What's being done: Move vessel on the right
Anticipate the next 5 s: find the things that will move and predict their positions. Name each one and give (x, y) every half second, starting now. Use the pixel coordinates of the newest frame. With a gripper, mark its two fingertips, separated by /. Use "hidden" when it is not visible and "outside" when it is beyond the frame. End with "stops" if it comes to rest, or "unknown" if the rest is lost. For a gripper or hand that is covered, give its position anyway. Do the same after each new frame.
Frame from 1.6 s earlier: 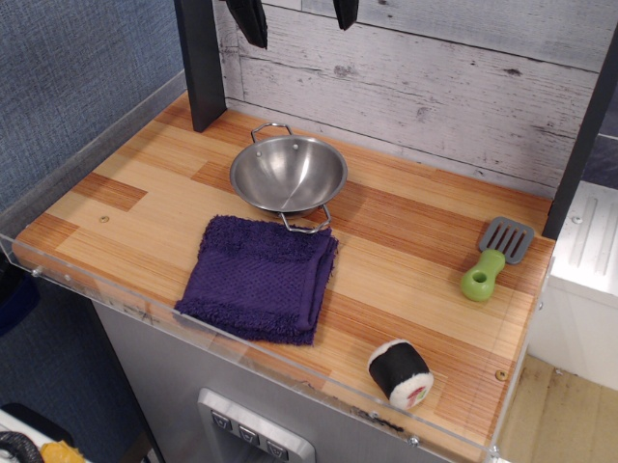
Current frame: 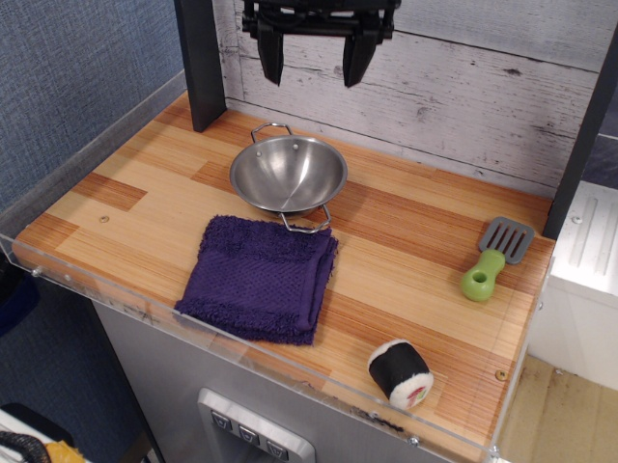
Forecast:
steel bowl with handles: (289, 176) (289, 176) (289, 176) (289, 176) (289, 176) (289, 176) (289, 180) (299, 170) (323, 150) (365, 149) (390, 171)
black robot gripper: (276, 85)/(350, 87) (279, 125)/(350, 130) (288, 157)/(356, 164) (306, 179)/(371, 186) (313, 188)/(376, 197) (325, 191)/(368, 198) (335, 193)/(350, 196) (342, 172)/(357, 174) (360, 136)/(375, 139) (405, 138)/(420, 141) (431, 162)/(446, 165)

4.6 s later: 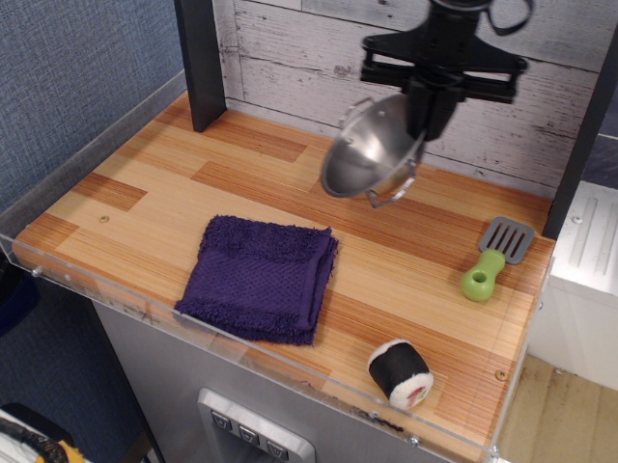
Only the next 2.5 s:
steel bowl with handles: (374, 149) (394, 176) (400, 197) (390, 205) stops
black robot gripper: (414, 138)/(429, 141) (435, 167)/(450, 171) (444, 196)/(459, 201) (434, 219)/(452, 228) (419, 221)/(459, 234) (407, 208)/(474, 228)

